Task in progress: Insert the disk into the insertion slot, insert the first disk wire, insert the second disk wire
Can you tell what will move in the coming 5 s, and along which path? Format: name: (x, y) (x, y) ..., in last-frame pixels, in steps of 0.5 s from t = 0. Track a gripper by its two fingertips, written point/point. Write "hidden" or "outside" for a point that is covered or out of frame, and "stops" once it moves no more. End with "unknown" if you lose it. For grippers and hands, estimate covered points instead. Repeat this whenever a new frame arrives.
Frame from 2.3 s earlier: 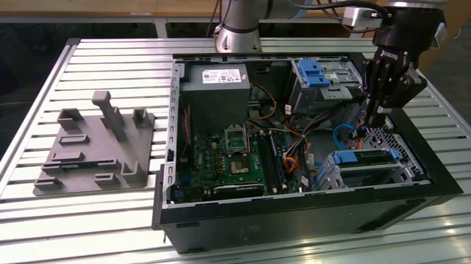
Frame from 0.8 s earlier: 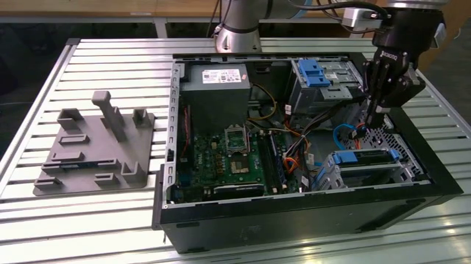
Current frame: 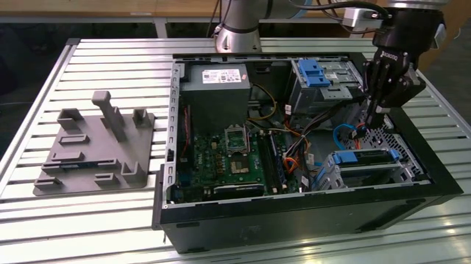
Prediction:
gripper: (370, 124)/(372, 126) (371, 125)/(373, 127) (373, 129)/(375, 131) (371, 128)/(373, 130) (369, 126)/(370, 128) (371, 126)/(373, 129) (374, 132)/(376, 134) (378, 138)/(380, 140) (377, 138)/(378, 140) (374, 134)/(376, 137) (374, 134)/(375, 137)

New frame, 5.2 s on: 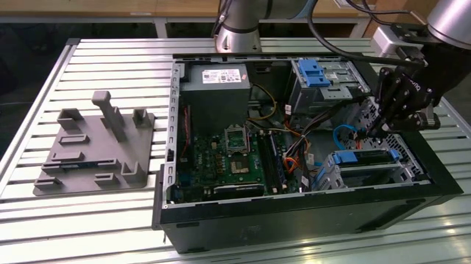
gripper: (374, 134)/(376, 137) (374, 134)/(375, 137) (373, 133)/(375, 136) (373, 133)/(375, 136) (374, 134)/(375, 137) (374, 135)/(375, 138) (379, 143)/(380, 146) (380, 145)/(382, 148) stops

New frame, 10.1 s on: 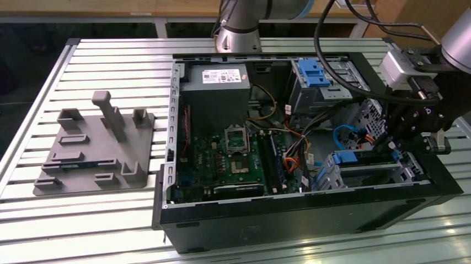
gripper: (380, 149)/(381, 153) (379, 150)/(381, 153) (379, 150)/(381, 153) (379, 151)/(380, 154) (378, 151)/(380, 154) (378, 151)/(380, 154) (378, 151)/(379, 155) (376, 146)/(382, 159) (378, 139)/(386, 155) (383, 130)/(391, 147) (383, 129)/(392, 145)

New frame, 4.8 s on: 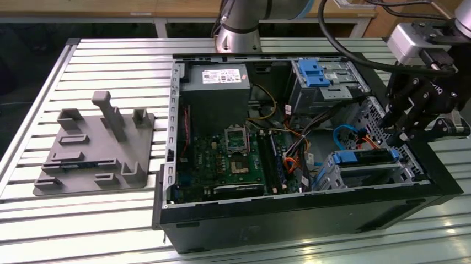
gripper: (383, 129)/(392, 145) (383, 129)/(392, 145) (383, 129)/(392, 145) (383, 129)/(392, 145) (383, 129)/(392, 145) (385, 128)/(394, 144) (382, 123)/(391, 138) (379, 119)/(388, 133) (376, 121)/(386, 135) (376, 122)/(387, 135) (369, 119)/(379, 132)

